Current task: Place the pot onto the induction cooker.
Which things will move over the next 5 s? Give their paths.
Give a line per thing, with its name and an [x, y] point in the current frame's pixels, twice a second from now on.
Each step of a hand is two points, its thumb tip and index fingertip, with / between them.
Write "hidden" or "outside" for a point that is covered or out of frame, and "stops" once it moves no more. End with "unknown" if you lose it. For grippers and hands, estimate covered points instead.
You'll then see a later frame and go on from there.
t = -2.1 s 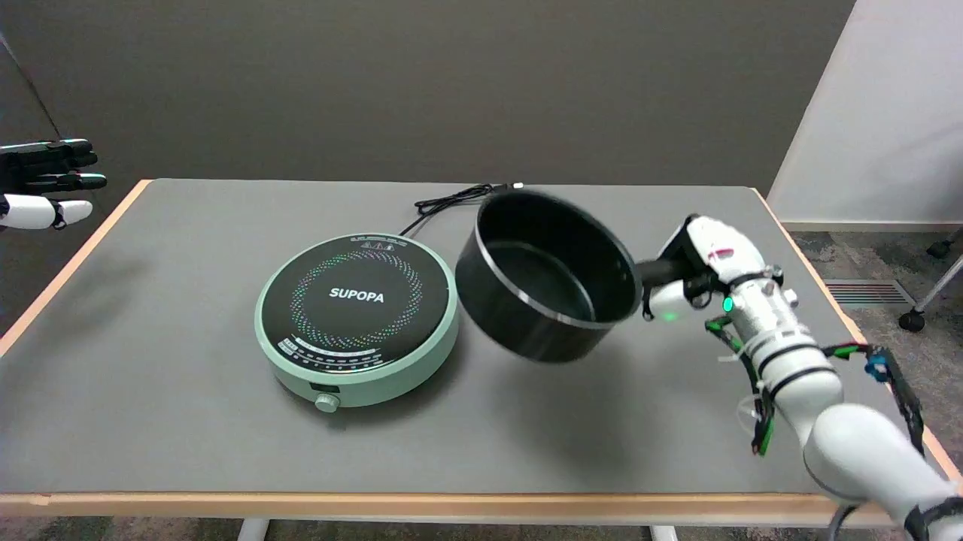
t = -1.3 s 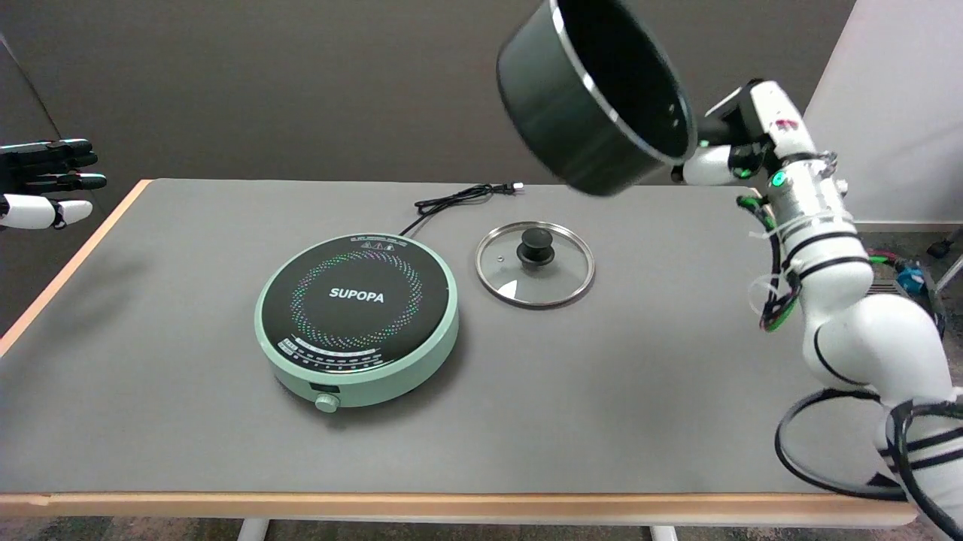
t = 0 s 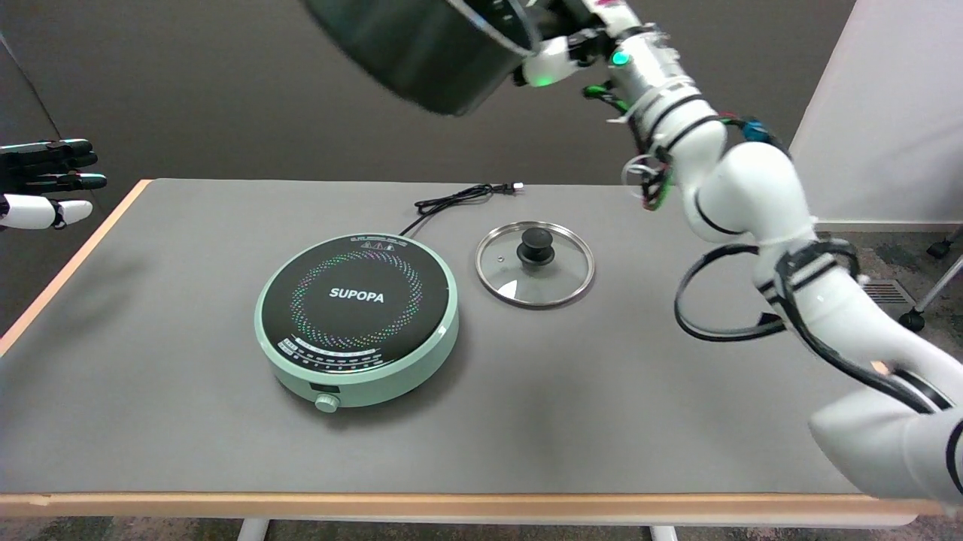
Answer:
black saucepan: [432, 26] [378, 104] [323, 182] [283, 248] [298, 266] [281, 258] [283, 263] [289, 269] [293, 248] [305, 202] [320, 194]
right robot hand: [515, 72]/[530, 33] [468, 102]/[475, 68] [421, 132]/[420, 104] [385, 160]/[377, 136] [390, 180]/[382, 156] [378, 179]/[370, 153] [376, 186]/[370, 161] [380, 195]/[374, 172] [390, 186]/[386, 163] [413, 164]/[413, 140] [437, 173]/[445, 149]

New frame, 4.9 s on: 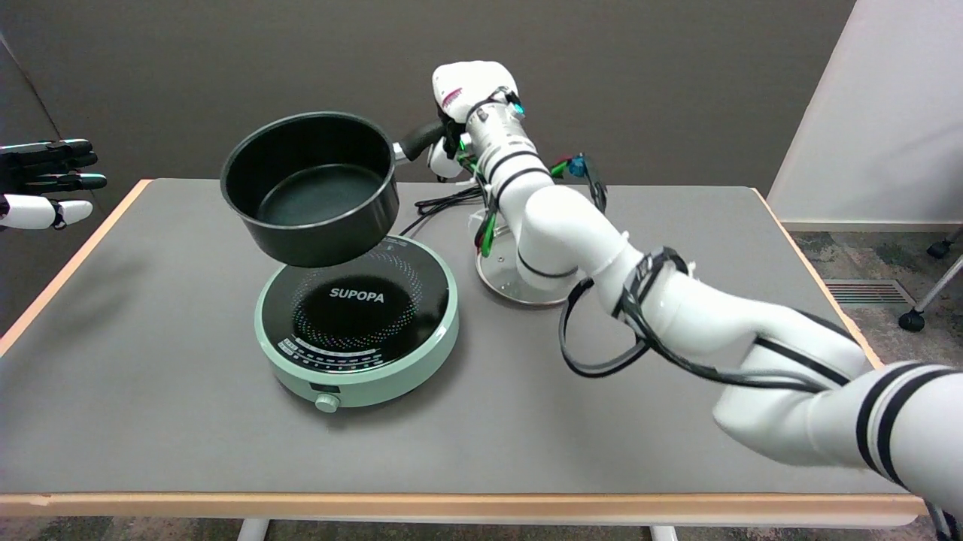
black saucepan: [318, 186] [330, 227] [337, 245] [345, 264] [345, 269] [345, 270] [348, 272] stops
right robot hand: [433, 165]/[441, 141] [453, 204]/[462, 179] [458, 225]/[468, 201] [464, 245]/[474, 223] [459, 254]/[469, 233] [457, 260]/[468, 238] [462, 266]/[472, 243] [471, 269]/[481, 246] [469, 269]/[480, 246] [455, 279]/[476, 235] [455, 282]/[473, 188]

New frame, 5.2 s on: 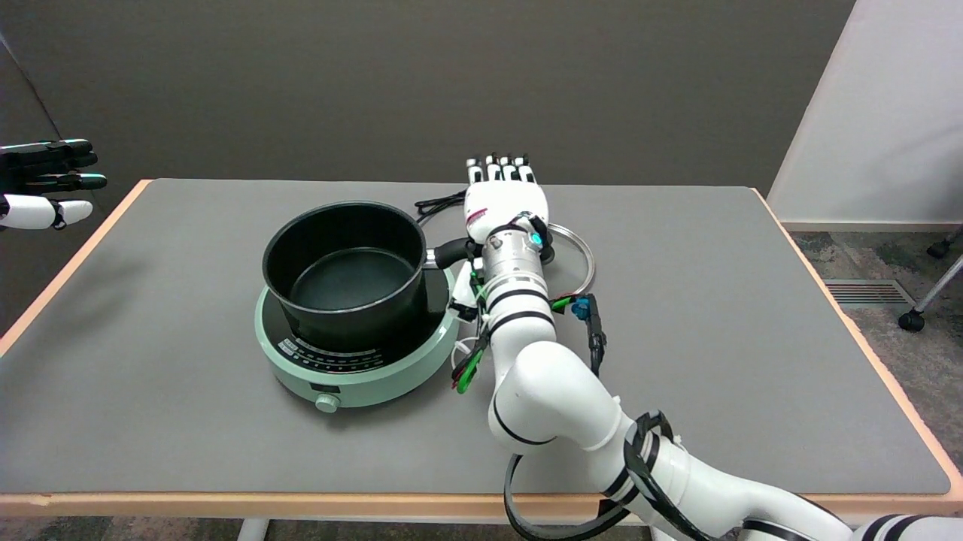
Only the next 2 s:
right robot hand: [459, 281]/[472, 161] [457, 286]/[485, 129] [453, 251]/[504, 56] [488, 188]/[553, 9] [551, 161]/[603, 39]

